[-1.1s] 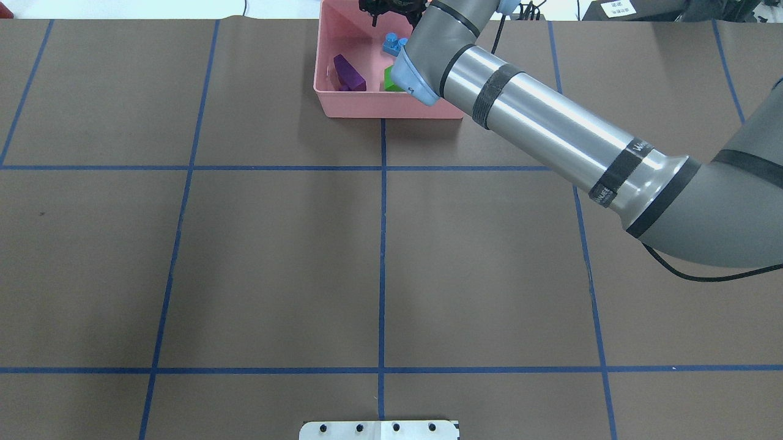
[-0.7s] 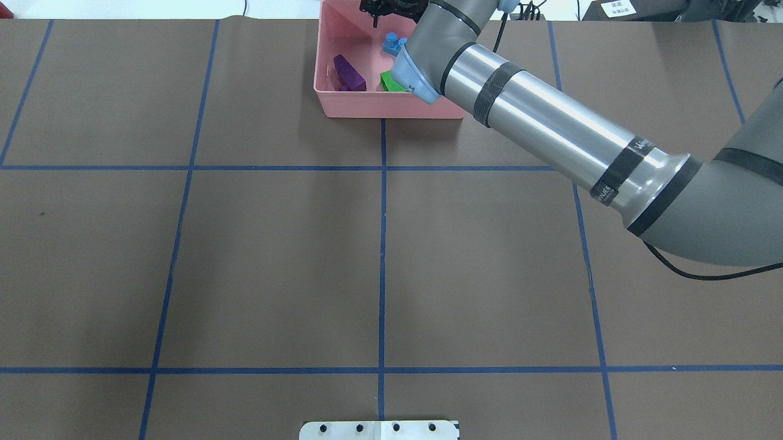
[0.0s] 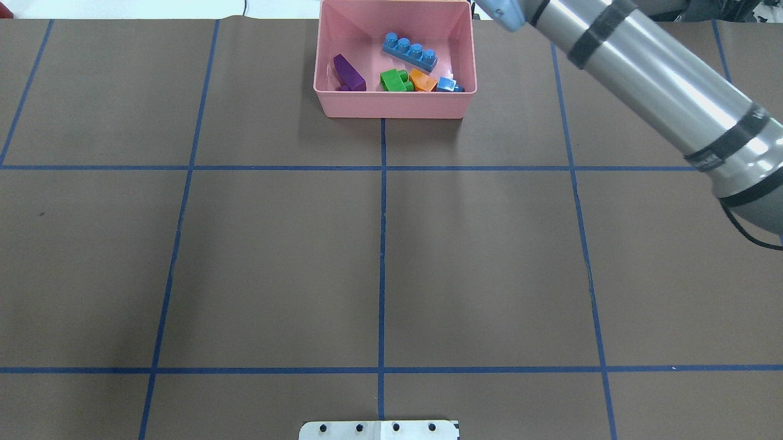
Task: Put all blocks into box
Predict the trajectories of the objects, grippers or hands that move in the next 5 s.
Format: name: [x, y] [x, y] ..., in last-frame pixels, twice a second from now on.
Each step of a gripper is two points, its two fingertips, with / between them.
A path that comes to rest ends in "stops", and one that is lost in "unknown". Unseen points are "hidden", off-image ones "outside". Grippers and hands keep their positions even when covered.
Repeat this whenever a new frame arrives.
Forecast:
robot's right gripper: outside [639, 15]/[692, 8] [779, 107]/outside outside outside outside outside outside outside stops

